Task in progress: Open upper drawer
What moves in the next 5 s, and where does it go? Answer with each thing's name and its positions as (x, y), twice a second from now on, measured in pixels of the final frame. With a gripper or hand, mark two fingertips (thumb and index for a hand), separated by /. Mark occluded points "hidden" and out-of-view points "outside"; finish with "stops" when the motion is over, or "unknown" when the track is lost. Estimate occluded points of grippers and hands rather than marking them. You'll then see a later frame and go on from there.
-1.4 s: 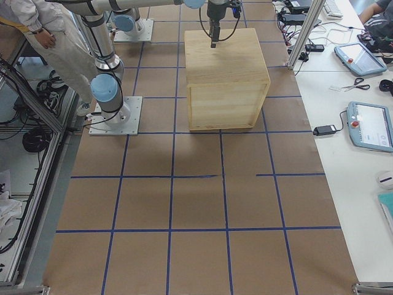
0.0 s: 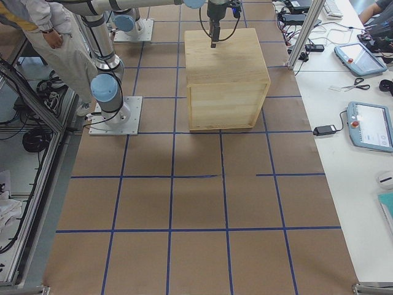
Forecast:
human hand: (62, 39)/(61, 46) (67, 43)/(66, 49) (72, 46)/(71, 52) (77, 47)/(76, 52) outside outside outside outside outside outside outside

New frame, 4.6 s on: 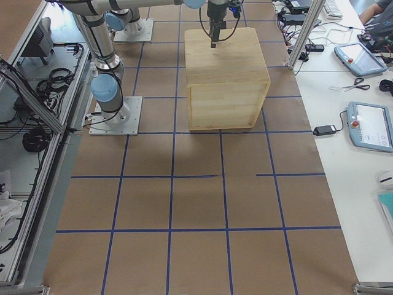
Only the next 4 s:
upper wooden drawer: (220, 45) (220, 43) (220, 40) (219, 34) (218, 30) (217, 26) stops
right gripper: (223, 37)/(214, 37) (223, 35)/(213, 35) (223, 31)/(213, 31) (222, 26)/(212, 26) outside outside outside outside outside

